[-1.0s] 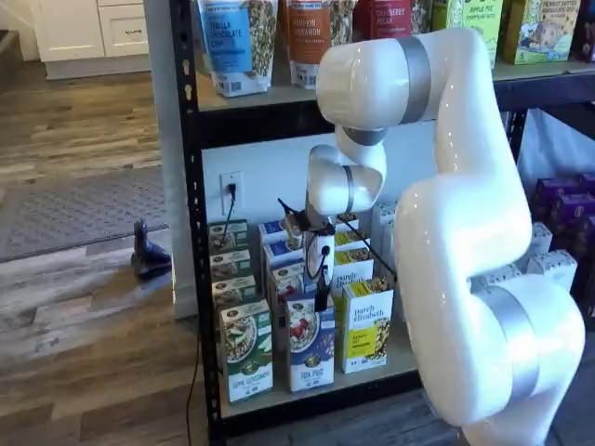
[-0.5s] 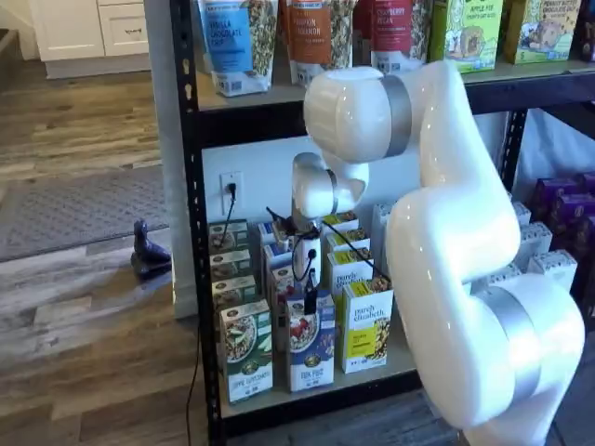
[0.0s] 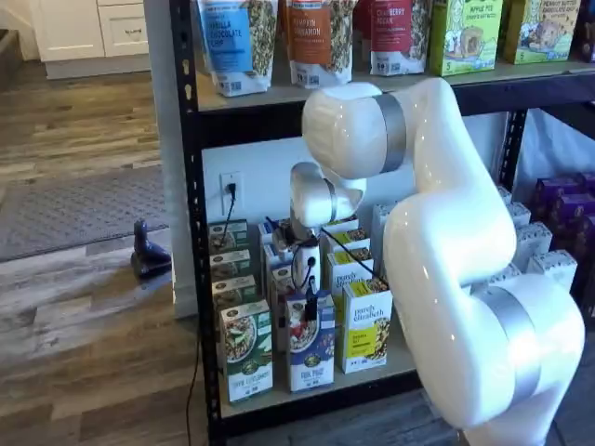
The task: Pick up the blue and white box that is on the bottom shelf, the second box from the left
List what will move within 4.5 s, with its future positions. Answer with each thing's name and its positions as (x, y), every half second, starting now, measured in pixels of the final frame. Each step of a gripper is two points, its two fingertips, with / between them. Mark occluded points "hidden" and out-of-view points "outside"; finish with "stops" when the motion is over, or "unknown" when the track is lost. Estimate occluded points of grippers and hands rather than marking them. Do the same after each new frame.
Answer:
robot gripper: (311, 321)/(303, 295) (312, 330)/(303, 304) (314, 336)/(304, 310) (315, 337)/(306, 312) (315, 338)/(308, 318) (315, 340)/(309, 323) (314, 341)/(308, 324) stops

